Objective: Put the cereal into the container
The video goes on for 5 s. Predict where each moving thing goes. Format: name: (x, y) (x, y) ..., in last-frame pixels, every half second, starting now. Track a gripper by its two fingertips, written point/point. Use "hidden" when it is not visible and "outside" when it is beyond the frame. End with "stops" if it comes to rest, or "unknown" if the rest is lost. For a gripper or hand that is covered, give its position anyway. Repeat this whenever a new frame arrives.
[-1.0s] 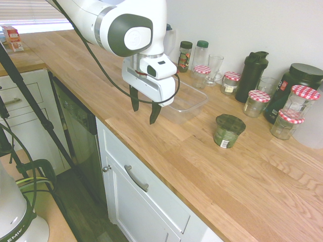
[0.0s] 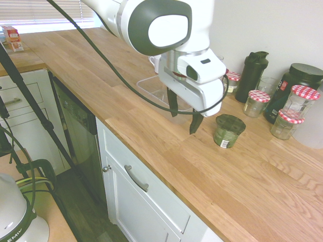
green cereal cup: (229, 131) (229, 131) (229, 131) (229, 131) (230, 131) (231, 130) (233, 118) (215, 90) (179, 74) (172, 90) (174, 99)
gripper: (194, 132)/(177, 116) (212, 148)/(196, 132) (220, 150)/(205, 134) (225, 147)/(211, 131) (229, 145)/(216, 129) (232, 143)/(219, 127) (234, 138)/(222, 124) (220, 89)/(207, 80) (181, 84)/(170, 76) (175, 100)/(165, 93) (178, 107)/(168, 100)

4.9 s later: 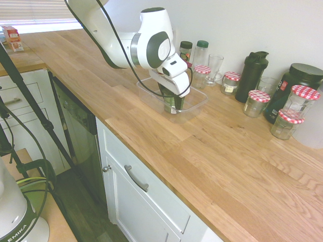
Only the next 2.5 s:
gripper: (177, 107)/(167, 99) (178, 106)/(168, 99) (181, 108)/(169, 99) (179, 108)/(166, 99) (178, 94)/(164, 85) (201, 95)/(185, 84)

